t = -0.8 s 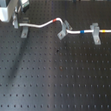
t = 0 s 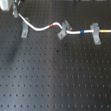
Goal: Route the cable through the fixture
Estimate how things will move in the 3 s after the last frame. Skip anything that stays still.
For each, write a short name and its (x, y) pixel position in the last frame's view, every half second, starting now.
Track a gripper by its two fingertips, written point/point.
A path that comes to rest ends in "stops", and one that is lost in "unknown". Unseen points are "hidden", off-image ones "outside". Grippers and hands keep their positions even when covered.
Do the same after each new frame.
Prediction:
white cable with colored bands: (61, 28) (61, 28) (62, 28) (62, 28) (62, 27) (62, 26) (62, 25)
robot gripper: (16, 17)/(17, 14) (17, 19)/(18, 16) (18, 28)/(19, 25) (18, 30)/(19, 27) (17, 24)/(18, 21) (19, 21)/(19, 18) (22, 22)/(22, 19)

